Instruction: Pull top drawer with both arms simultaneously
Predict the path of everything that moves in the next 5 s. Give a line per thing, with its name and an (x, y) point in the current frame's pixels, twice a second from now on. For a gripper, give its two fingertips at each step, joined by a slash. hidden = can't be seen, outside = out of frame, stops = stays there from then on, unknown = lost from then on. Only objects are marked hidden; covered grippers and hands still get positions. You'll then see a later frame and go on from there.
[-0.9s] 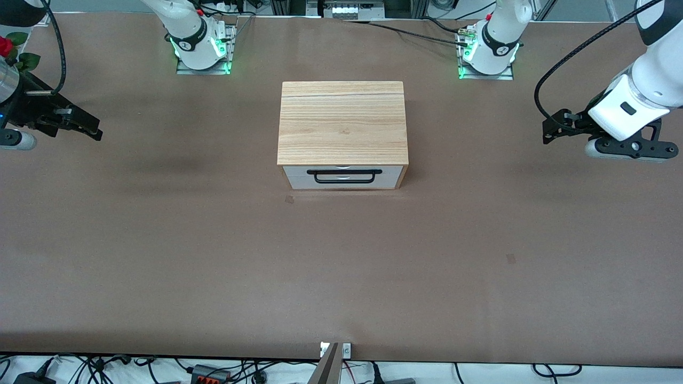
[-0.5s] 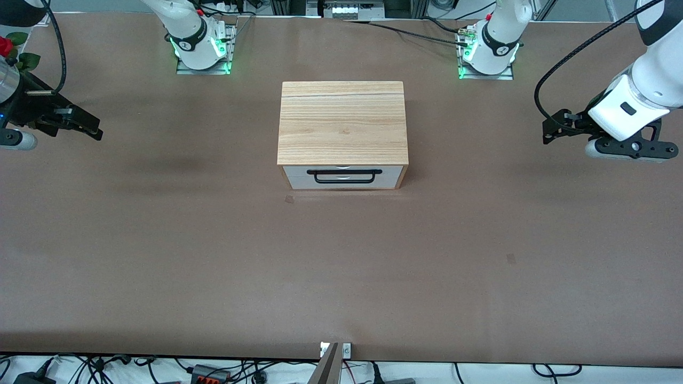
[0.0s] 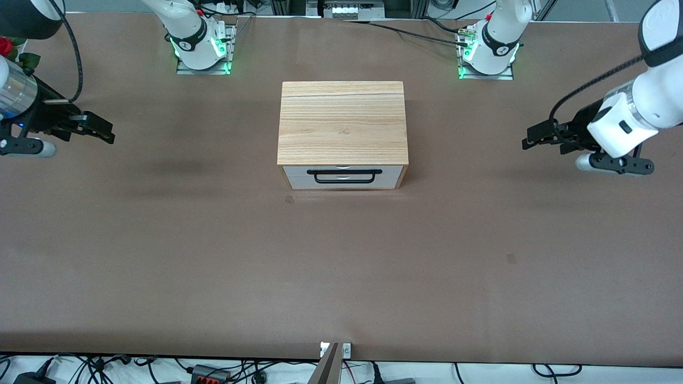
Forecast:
robot's left gripper: (524, 145)/(559, 150) (496, 157)/(524, 162) (438, 183)/(452, 186) (393, 187)/(404, 196) (368, 182)/(377, 194) (367, 174)/(372, 184) (366, 173)/(369, 177) (366, 174)/(367, 177) (366, 175)/(367, 178) (365, 176)/(366, 178) (366, 182)/(366, 184)
robot's right gripper: (71, 137)/(111, 140) (127, 131)/(160, 129) (199, 148)/(217, 137) (272, 181)/(279, 169) (315, 189)/(318, 177) (321, 181)/(322, 175) (323, 177)/(323, 175) (323, 177)/(323, 175) (323, 177)/(323, 175) (323, 177)/(323, 175) (323, 183)/(323, 181)

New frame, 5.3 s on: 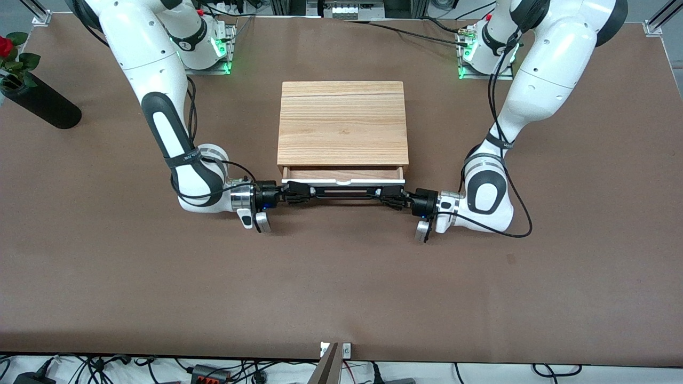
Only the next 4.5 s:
white-fronted wooden drawer with black handle: (344, 153) (344, 164) stops
robot's left gripper: (366, 192)/(367, 194) (367, 203)/(367, 205) (368, 207)/(369, 209) (384, 218)/(387, 228) (401, 226)/(407, 240) (447, 216)/(466, 235) (523, 196)/(553, 216) (580, 173)/(622, 188) (560, 153)/(600, 159) (552, 150)/(591, 149)
robot's right gripper: (323, 193)/(323, 191) (323, 204)/(323, 202) (315, 211)/(315, 206) (310, 213)/(310, 203) (289, 213)/(295, 202) (221, 212)/(241, 198) (134, 173)/(165, 157) (76, 132)/(118, 122) (70, 126)/(110, 124) (61, 123)/(102, 123)

